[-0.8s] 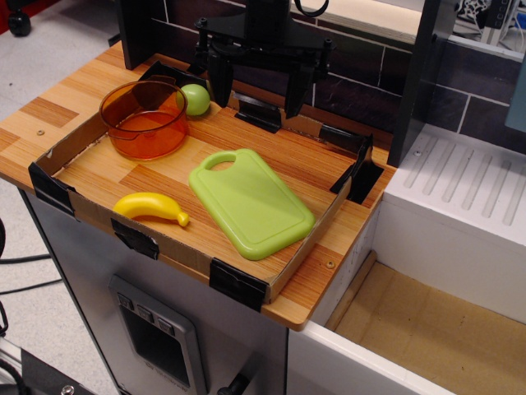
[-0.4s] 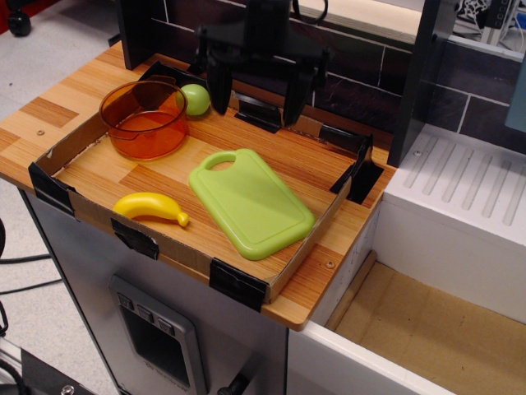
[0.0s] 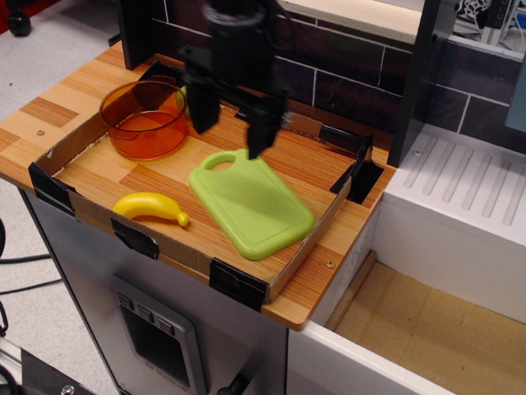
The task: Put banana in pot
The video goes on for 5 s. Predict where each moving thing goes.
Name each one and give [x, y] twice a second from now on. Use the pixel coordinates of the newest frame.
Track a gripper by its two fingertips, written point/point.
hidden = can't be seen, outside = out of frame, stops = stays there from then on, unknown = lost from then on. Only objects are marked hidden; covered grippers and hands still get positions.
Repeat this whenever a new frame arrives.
yellow toy banana: [151, 207] [151, 207] [151, 207] [151, 207] [155, 204] [159, 201] [154, 156] [147, 101] [149, 109] [139, 117] [136, 116]
black robot gripper: [201, 133]/[254, 158] [189, 149]/[223, 179] [177, 164]/[192, 201] [165, 180]/[161, 222] [160, 185]/[157, 222] [158, 188]/[160, 217] [147, 147]/[156, 172] [134, 95]/[150, 116] [127, 96]/[148, 115] [127, 97]/[158, 120] [159, 74]/[193, 99]

